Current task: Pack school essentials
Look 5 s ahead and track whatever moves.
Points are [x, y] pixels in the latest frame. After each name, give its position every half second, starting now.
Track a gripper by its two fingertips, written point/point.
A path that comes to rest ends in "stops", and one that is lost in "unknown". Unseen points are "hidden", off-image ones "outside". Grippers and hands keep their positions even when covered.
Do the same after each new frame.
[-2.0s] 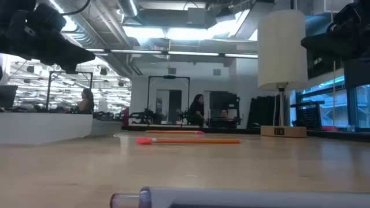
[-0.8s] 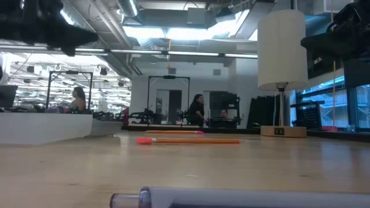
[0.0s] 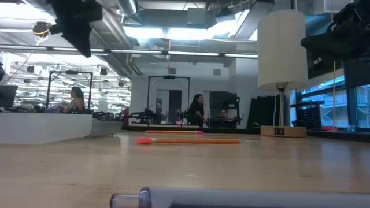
robot's left gripper: [89, 58]/[89, 58] [87, 72]/[88, 72] [82, 81]/[86, 82] [84, 100]/[89, 101] [85, 116]/[90, 117] [83, 125]/[87, 125] [82, 126]/[87, 127] [80, 131]/[85, 132] [82, 132]/[83, 132] [86, 123]/[86, 123] [97, 93]/[97, 93]

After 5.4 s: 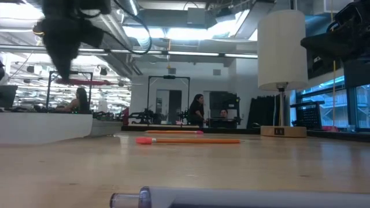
red-handled scissors: [86, 82] [43, 82] [29, 96] [18, 107] hidden hidden hidden hidden hidden hidden hidden
translucent white pencil case: [39, 128] [40, 128] [40, 128] [42, 128] [48, 128] [54, 128] stops
robot's left gripper: [66, 82]/[66, 82] outside outside outside outside [13, 123]/[13, 123] [19, 117]/[20, 116] [53, 73]/[52, 68] [38, 62]/[36, 55] [32, 53]/[27, 45] [25, 48]/[18, 39]
robot's right gripper: [302, 42]/[300, 43] [302, 42]/[300, 43] [302, 42]/[300, 43] [302, 42]/[300, 43] [302, 42]/[300, 43] [302, 42]/[300, 43] [299, 41]/[298, 42] [289, 43]/[289, 43] [273, 28]/[273, 28] [221, 9]/[216, 16] [174, 46]/[166, 52]

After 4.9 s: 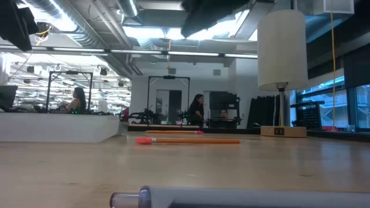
orange pencil with eraser cap: [188, 141] [188, 141] [188, 141] [188, 141] [190, 141] [192, 140] [177, 96] [139, 66] [110, 58] [84, 54] [70, 59]
robot's left gripper: [26, 48]/[19, 40] [23, 47]/[16, 38] [28, 46]/[22, 38] [29, 46]/[22, 38] [29, 46]/[22, 38] [29, 46]/[22, 37] [29, 44]/[23, 34] outside outside outside outside
robot's right gripper: [190, 32]/[179, 40] [141, 100]/[140, 100] [140, 134]/[139, 131] [144, 144]/[143, 141] [147, 152]/[146, 151] [146, 144]/[146, 144] [130, 89]/[130, 89] [93, 41]/[93, 42] outside outside [27, 8]/[29, 9]

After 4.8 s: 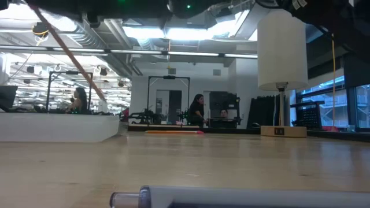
translucent white pencil case: [55, 128] [66, 128] [76, 128] [93, 128] [117, 129] [119, 129] stops
orange pencil with eraser cap: [68, 52] [75, 69] [82, 87] [92, 102] [105, 112] hidden hidden hidden hidden hidden hidden
robot's right gripper: outside [30, 21]/[31, 22] [40, 52]/[41, 52] [66, 90]/[67, 90] [78, 100]/[80, 100] [81, 103]/[84, 104] [114, 82]/[115, 85] [158, 62]/[156, 67] outside outside outside

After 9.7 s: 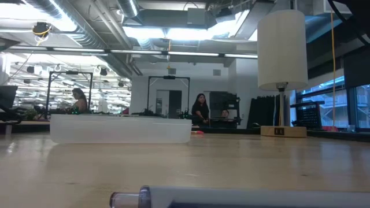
yellow and green crayon box: [2, 43] [17, 40] [75, 63] [106, 90] [101, 109] [100, 110] [100, 118] [100, 131] stops
robot's left gripper: outside [11, 54]/[1, 51] [97, 73]/[94, 76] [112, 96]/[110, 102] [109, 111]/[105, 117] [112, 112]/[108, 117] [109, 113]/[103, 119] [105, 97]/[98, 101] [98, 61]/[90, 52] [86, 39]/[81, 29] [86, 25]/[84, 6]
robot's right gripper: outside outside outside outside outside outside outside outside outside [195, 29]/[196, 33] [211, 82]/[211, 83]

